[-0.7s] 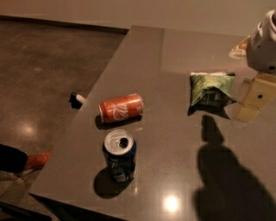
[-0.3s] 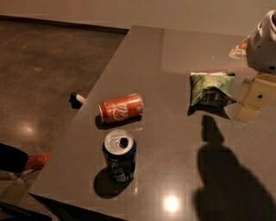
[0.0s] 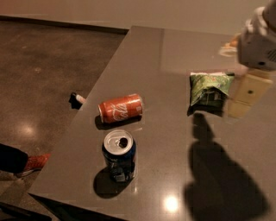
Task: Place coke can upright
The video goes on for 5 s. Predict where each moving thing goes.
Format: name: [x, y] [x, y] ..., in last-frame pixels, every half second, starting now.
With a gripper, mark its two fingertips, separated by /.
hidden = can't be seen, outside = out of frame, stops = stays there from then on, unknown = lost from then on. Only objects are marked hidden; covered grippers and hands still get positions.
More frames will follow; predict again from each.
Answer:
red coke can: [121, 108] [121, 108] [121, 108] [121, 108] [121, 108] [121, 108] [121, 107] [122, 100] [126, 88] [130, 80] [135, 77]
robot gripper: [230, 121]/[222, 52] [200, 118]/[188, 52] [172, 120]/[161, 57] [145, 124]/[137, 63] [131, 128]/[125, 73] [125, 130]/[121, 85] [121, 124]/[119, 93] [119, 114]/[120, 92] [121, 100]/[123, 79] [122, 89]/[126, 70] [125, 84]/[130, 67]

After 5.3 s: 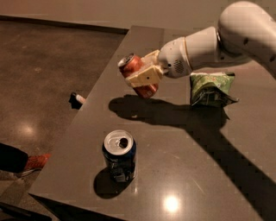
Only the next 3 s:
red coke can: [138, 76] [140, 79] [139, 83] [137, 84] [137, 84] stops
robot gripper: [127, 82]/[133, 66] [129, 84]/[136, 68] [127, 86]/[137, 71] [125, 86]/[136, 72] [125, 85]/[136, 73] [123, 85]/[136, 72] [121, 86]/[137, 70]

